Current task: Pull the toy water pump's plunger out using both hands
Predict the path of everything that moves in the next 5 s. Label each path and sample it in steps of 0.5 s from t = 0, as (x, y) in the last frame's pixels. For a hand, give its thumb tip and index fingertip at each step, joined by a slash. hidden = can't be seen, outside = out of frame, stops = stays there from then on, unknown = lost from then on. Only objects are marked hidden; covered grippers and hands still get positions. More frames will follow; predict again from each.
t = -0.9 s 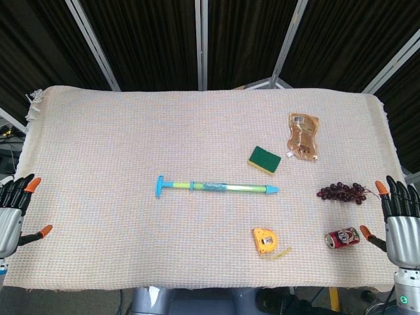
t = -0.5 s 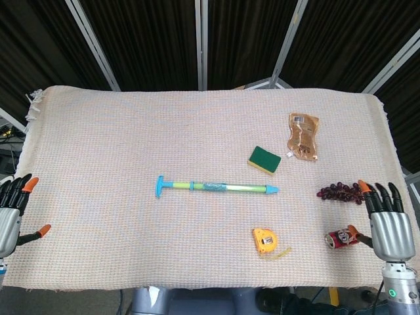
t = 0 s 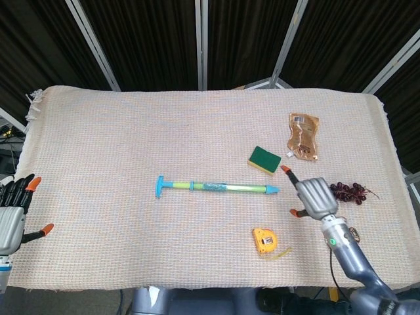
left robot hand: (52, 225)/(40, 178) (53, 223)/(42, 177) (52, 222)/(40, 176) (53, 222)/(41, 176) (53, 222)/(42, 177) (58, 220)/(49, 175) (108, 202)/(114, 173) (152, 198)/(160, 179) (161, 195)/(169, 178) (169, 193)/(175, 180) (170, 192)/(174, 183)
right robot hand: (291, 211)/(282, 167) (245, 202)/(236, 174) (241, 196)/(234, 173) (245, 197)/(240, 177) (247, 196)/(245, 182) (247, 196)/(246, 186) stops

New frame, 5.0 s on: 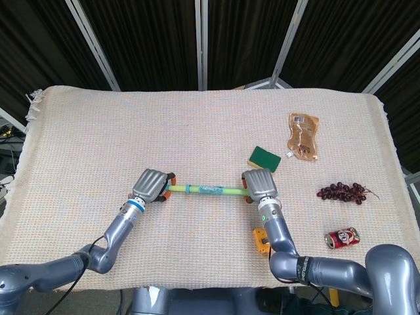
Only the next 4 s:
blue and green toy water pump: (216, 190) (217, 188) (217, 184) (216, 179) (214, 177) (213, 175) (210, 176) (208, 181) (206, 186)
left robot hand: (170, 192)/(174, 183) (169, 189)/(172, 181) (153, 184)/(156, 176) (140, 180)/(141, 172) (129, 177)/(129, 170) (120, 176)/(121, 167) (118, 179)/(120, 157) (109, 183)/(107, 147) (98, 186)/(91, 141)
right robot hand: (245, 197)/(245, 188) (247, 195)/(247, 186) (258, 191)/(259, 181) (267, 187)/(269, 177) (275, 184)/(278, 175) (279, 182)/(282, 170) (279, 185)/(279, 159) (285, 188)/(284, 150) (295, 192)/(294, 146)

